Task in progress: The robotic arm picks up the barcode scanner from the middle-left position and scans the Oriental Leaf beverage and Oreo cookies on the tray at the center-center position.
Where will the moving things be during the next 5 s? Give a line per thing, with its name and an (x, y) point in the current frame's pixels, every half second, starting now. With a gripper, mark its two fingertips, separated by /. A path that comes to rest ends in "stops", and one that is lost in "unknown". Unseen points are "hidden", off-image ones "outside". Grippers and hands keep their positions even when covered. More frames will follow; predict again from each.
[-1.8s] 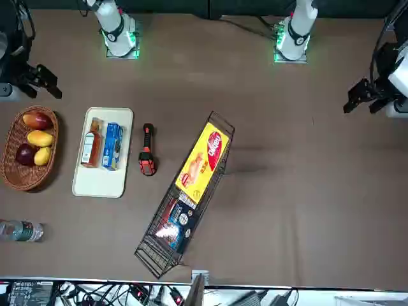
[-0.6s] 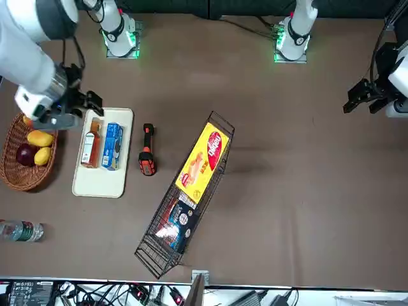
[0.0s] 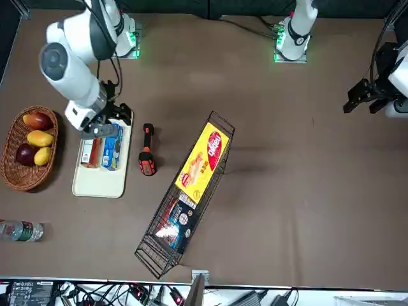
red and black barcode scanner: (147, 152) (147, 152) (147, 152) (147, 152) (147, 152) (147, 152) (147, 152) (143, 150) (121, 142) (113, 140) (104, 138)
left gripper: (130, 124)/(111, 126) (142, 131)/(125, 131) (153, 136)/(137, 137) (157, 140)/(142, 140) (155, 147)/(141, 147) (156, 150)/(142, 149) (152, 149)/(144, 149) (148, 147)/(140, 147) (126, 138)/(117, 137) (117, 136)/(108, 135) (109, 134)/(99, 134)

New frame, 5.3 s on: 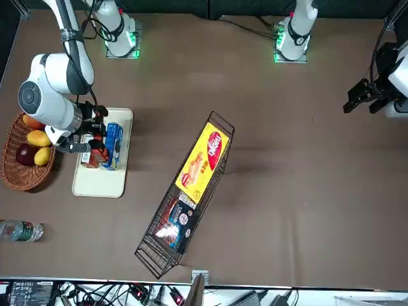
red and black barcode scanner: (99, 137) (98, 138) (98, 138) (89, 139) (78, 140) (75, 137) (76, 138) (81, 140) (98, 145) (119, 150) (134, 152)
left gripper: (103, 133)/(94, 133) (103, 134)/(93, 133) (102, 134)/(93, 134) (94, 135)/(84, 135) (84, 136)/(73, 136) (80, 135)/(69, 134) (81, 135)/(71, 135) (86, 137)/(76, 137) (103, 141)/(93, 142) (124, 145)/(114, 146) (138, 149)/(129, 149)

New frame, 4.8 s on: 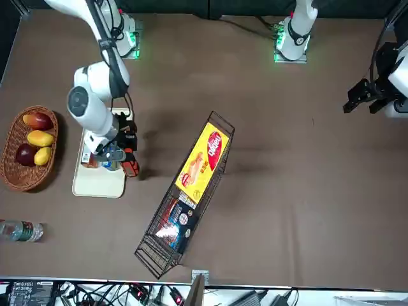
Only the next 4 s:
red and black barcode scanner: (129, 151) (138, 154) stops
left gripper: (134, 147)/(125, 147) (142, 150)/(134, 150) (143, 150)/(135, 150) (146, 151)/(133, 150) (138, 145)/(122, 145) (117, 141)/(97, 139) (91, 128)/(68, 126) (69, 112)/(44, 111) (60, 107)/(34, 106)

